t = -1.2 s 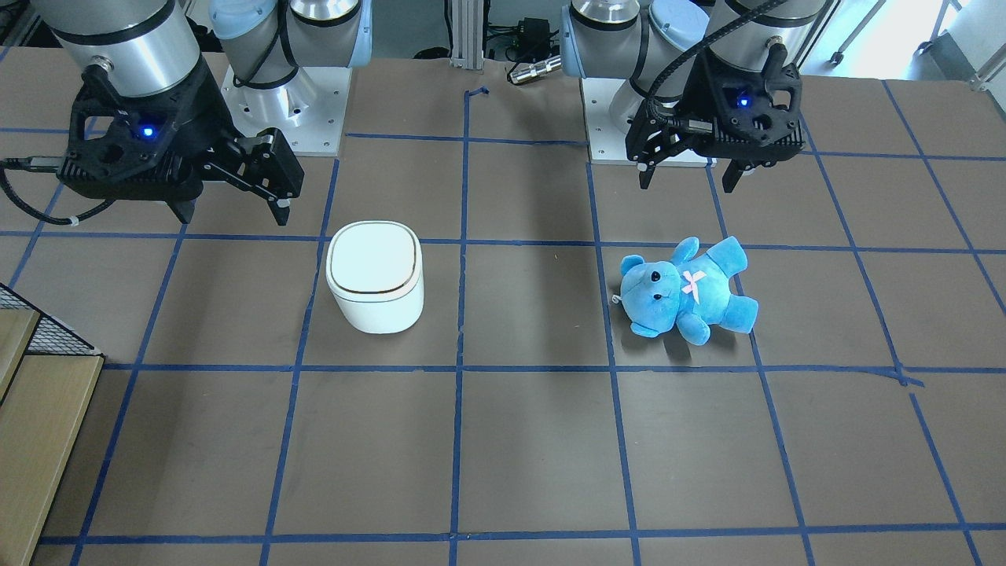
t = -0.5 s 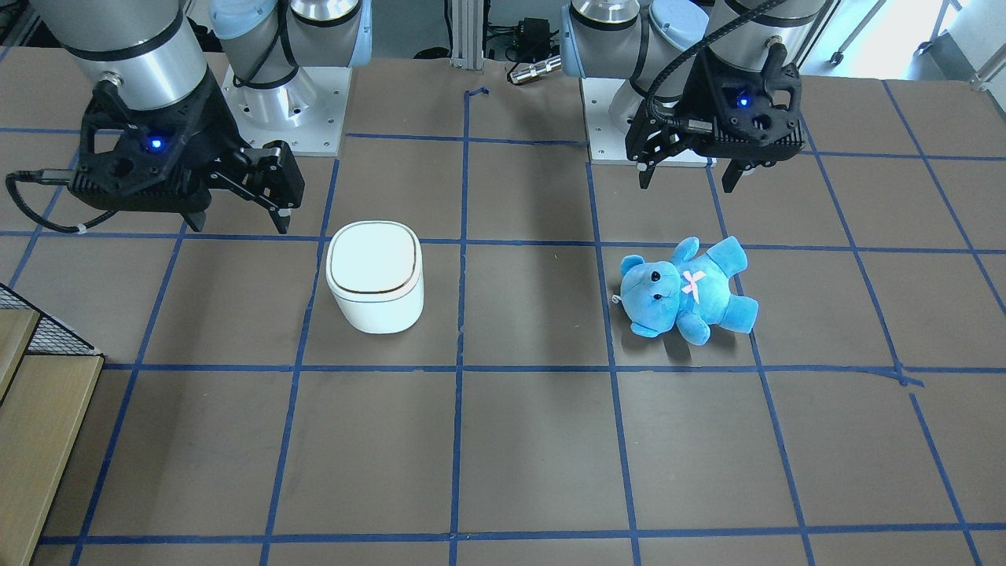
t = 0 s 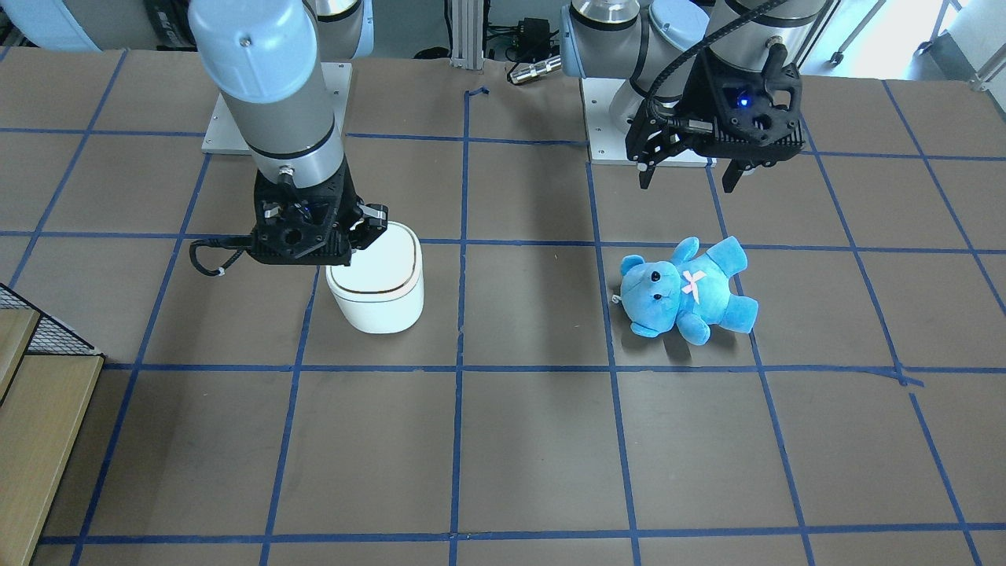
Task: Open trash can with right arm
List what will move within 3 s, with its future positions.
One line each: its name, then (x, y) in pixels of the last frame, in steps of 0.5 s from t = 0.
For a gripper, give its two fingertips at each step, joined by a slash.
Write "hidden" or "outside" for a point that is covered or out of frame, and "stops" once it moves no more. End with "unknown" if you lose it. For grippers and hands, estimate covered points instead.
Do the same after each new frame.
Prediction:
white trash can lid: (373, 256) (373, 256) (373, 256) (374, 255) (379, 248) (384, 242) (388, 237)
robot's right gripper: (345, 257)/(330, 257) (354, 247)/(354, 247) (357, 246)/(357, 246) (356, 240)/(344, 240) (338, 200)/(266, 195) (292, 194)/(206, 191) (291, 194)/(205, 191)

